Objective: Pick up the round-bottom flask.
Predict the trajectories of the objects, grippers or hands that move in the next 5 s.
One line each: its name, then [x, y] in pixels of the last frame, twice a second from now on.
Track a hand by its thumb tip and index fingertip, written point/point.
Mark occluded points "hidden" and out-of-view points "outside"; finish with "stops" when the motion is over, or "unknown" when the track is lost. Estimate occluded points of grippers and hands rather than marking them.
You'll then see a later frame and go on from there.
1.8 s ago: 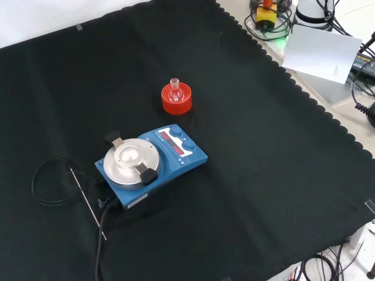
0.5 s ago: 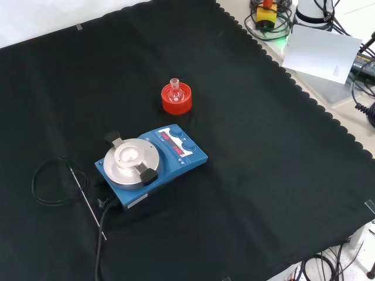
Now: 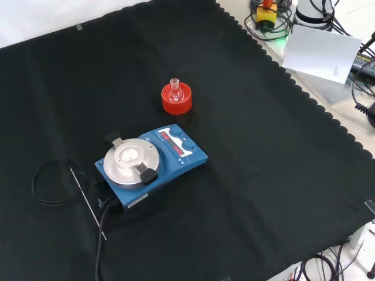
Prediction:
white five-fingered robot hand: outside [173, 6]/[141, 0] [177, 33]/[142, 25] [178, 47]/[144, 39] [179, 61]/[147, 52] [181, 72]/[149, 64] [184, 77]/[154, 70] [187, 81]/[159, 76] [187, 84]/[161, 80] [185, 87]/[160, 82] [183, 88]/[159, 84]

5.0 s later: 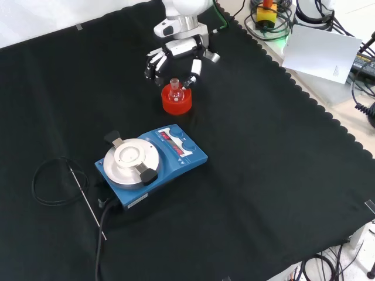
white five-fingered robot hand: [183, 88]/[159, 84] [181, 89]/[160, 85] [178, 88]/[160, 85] [179, 88]/[161, 86] [180, 88]/[162, 86] [180, 88]/[162, 86] [179, 88]/[162, 84] [179, 88]/[162, 83] [180, 92]/[162, 87] [181, 95]/[162, 90] [182, 97]/[162, 92]

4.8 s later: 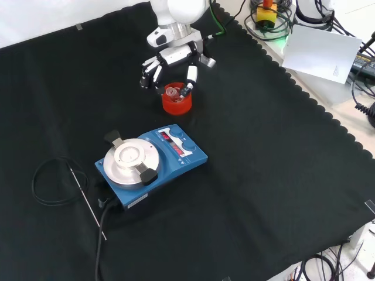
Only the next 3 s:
clear glass round-bottom flask: [175, 95] [175, 95] [175, 95] [174, 94] [173, 89] [172, 80] [171, 74]
white five-fingered robot hand: [182, 97]/[162, 92] [182, 97]/[163, 93] [182, 98]/[165, 93] [181, 96]/[166, 91] [181, 90]/[167, 85] [181, 80]/[166, 75] [180, 74]/[165, 68]

